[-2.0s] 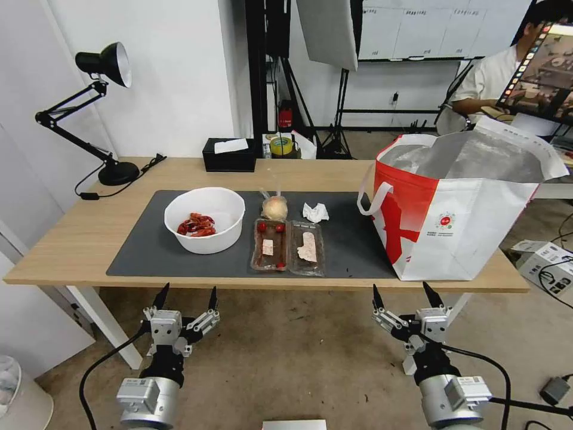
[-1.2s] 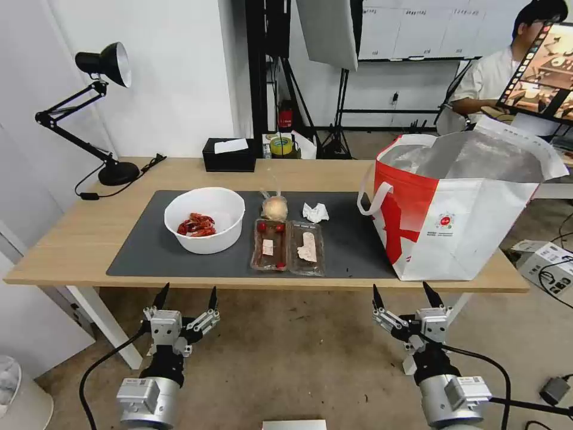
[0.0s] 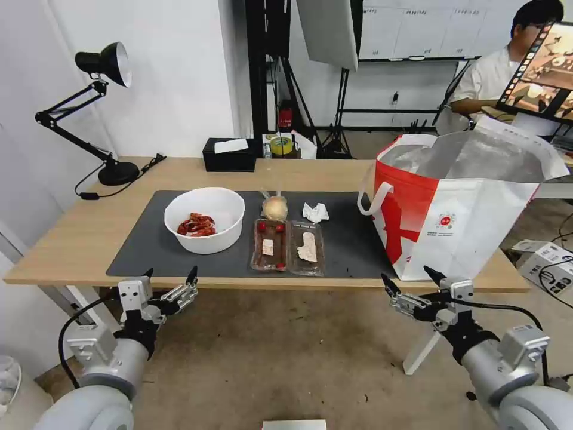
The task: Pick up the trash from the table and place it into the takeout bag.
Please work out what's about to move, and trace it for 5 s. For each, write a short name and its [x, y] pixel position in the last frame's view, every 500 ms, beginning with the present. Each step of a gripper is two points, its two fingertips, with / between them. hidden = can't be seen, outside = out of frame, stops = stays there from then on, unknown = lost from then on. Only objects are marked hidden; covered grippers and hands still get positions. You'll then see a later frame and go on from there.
robot's left gripper: [150, 272]/[196, 268] [150, 269]/[196, 266] [142, 269]/[190, 265] [126, 278]/[175, 273] [121, 298]/[170, 292] [119, 306]/[168, 299] [115, 305]/[165, 299] stops
robot's right gripper: [427, 270]/[383, 277] [418, 269]/[377, 274] [388, 263]/[358, 257] [334, 269]/[321, 243] [320, 269]/[309, 236] [306, 281]/[296, 248] [287, 279]/[279, 245] [286, 277]/[278, 243] [286, 276]/[279, 242] [290, 274]/[282, 241] [295, 270]/[285, 238]

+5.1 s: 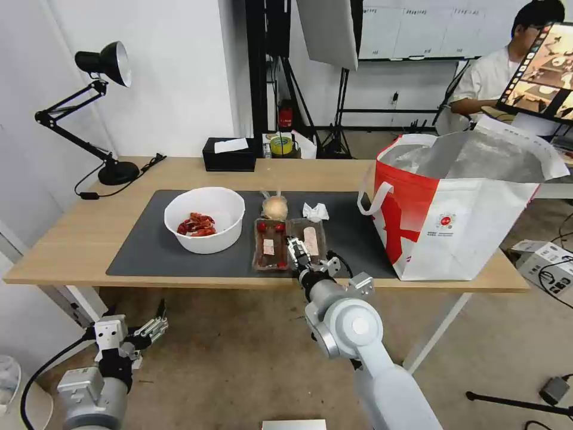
clear plastic clamshell container: [289, 245] [290, 243] [280, 238] [272, 240] stops
robot's left gripper: [114, 307]/[164, 301] [112, 308]/[162, 301] [108, 307]/[159, 300] [102, 309]/[154, 301] [103, 305]/[155, 298] [103, 302]/[156, 296] [128, 292]/[176, 287] [138, 289]/[185, 286] stops
robot's right gripper: [295, 270]/[285, 238] [305, 261]/[288, 234] [306, 242]/[288, 214] [264, 254]/[244, 225] [295, 207]/[264, 197] [292, 186]/[269, 198] [276, 209]/[270, 213] [277, 218]/[277, 218] [280, 219]/[280, 219] [275, 215]/[275, 215] [270, 221]/[270, 221]

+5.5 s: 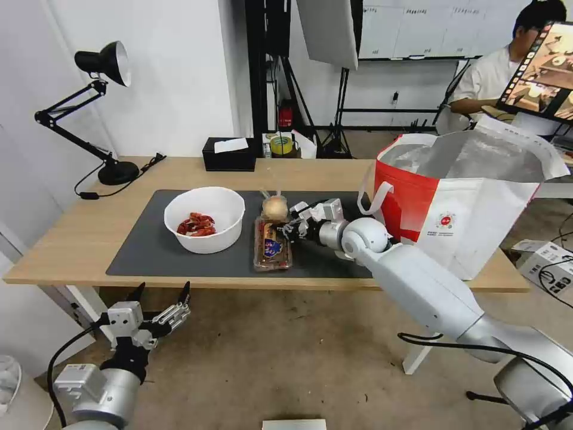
robot's left gripper: [143, 286]/[189, 284] [160, 278]/[203, 276] [183, 267]/[219, 262] [209, 257]/[233, 245] [229, 251]/[248, 236] [239, 248]/[260, 235] [244, 249]/[266, 236] [243, 247]/[266, 235] [249, 248]/[273, 236] [255, 251]/[277, 239] [262, 250]/[273, 243]
robot's right gripper: [274, 227]/[274, 227] [272, 219]/[272, 219] [267, 216]/[267, 216] [262, 218]/[262, 218] [268, 216]/[268, 216] [270, 217]/[270, 217] [272, 216]/[272, 217] [273, 217]/[273, 217] stops

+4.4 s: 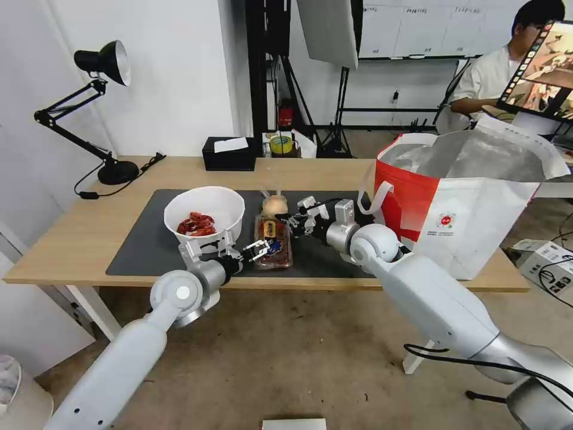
clear plastic clamshell container: [272, 242] [272, 242] [273, 242] [274, 238] [273, 232] [273, 225] [305, 193] [345, 154] [385, 125] [426, 130] hidden
robot's left gripper: [253, 251]/[277, 239] [260, 250]/[274, 243] [267, 246]/[268, 246] [269, 246]/[269, 246] [269, 241]/[269, 241] [267, 229]/[267, 229] [271, 198]/[271, 198] [319, 151]/[319, 151] [392, 116]/[392, 116] [432, 124]/[432, 124] [444, 151]/[446, 151]
robot's right gripper: [277, 217]/[277, 217] [277, 217]/[277, 217] [277, 215]/[277, 215] [284, 208]/[284, 208] [306, 203]/[306, 203] [347, 222]/[332, 229] [383, 243]/[348, 257] [386, 267]/[349, 281] [378, 278]/[341, 291] [373, 281]/[336, 295] [373, 283]/[337, 297]

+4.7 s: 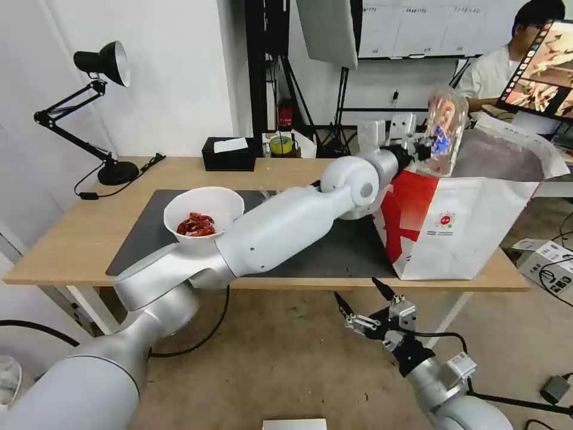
robot's left gripper: [437, 140]/[438, 140] [441, 156]/[456, 155] [410, 133]/[452, 132] [343, 134]/[381, 150] [261, 178]/[292, 195] [192, 216]/[225, 231] [134, 268]/[175, 273] [124, 275]/[165, 278] [130, 278]/[170, 280] [142, 272]/[180, 276] [141, 273]/[181, 278]
robot's right gripper: [373, 281]/[336, 295] [373, 284]/[337, 298] [372, 282]/[336, 296] [378, 275]/[340, 289] [377, 271]/[340, 285] [383, 268]/[346, 281] [408, 265]/[367, 275] [408, 276]/[367, 287] [392, 281]/[353, 294] [358, 244]/[320, 263] [327, 219]/[294, 233]

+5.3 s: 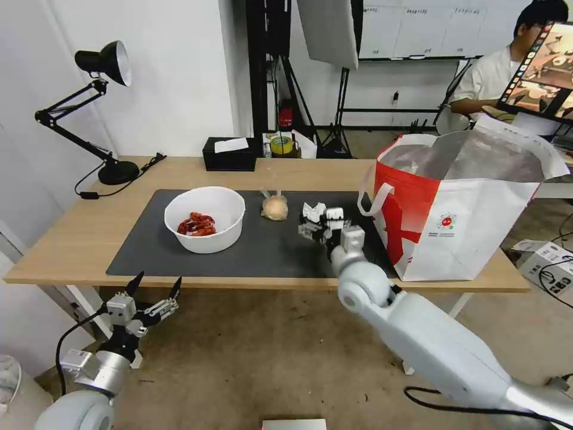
crumpled white tissue: [315, 212] [315, 212] [315, 212] [315, 212] [315, 212] [315, 212] [315, 212] [316, 211] [315, 205] [314, 179] [320, 152]
robot's right gripper: [336, 211]/[302, 215] [346, 208]/[312, 207] [340, 210]/[309, 210] [335, 211]/[303, 213] [335, 211]/[304, 212] [333, 213]/[302, 214] [327, 216]/[304, 218] [319, 216]/[312, 217] [315, 208]/[315, 208] [312, 189]/[312, 189] [345, 140]/[344, 140]

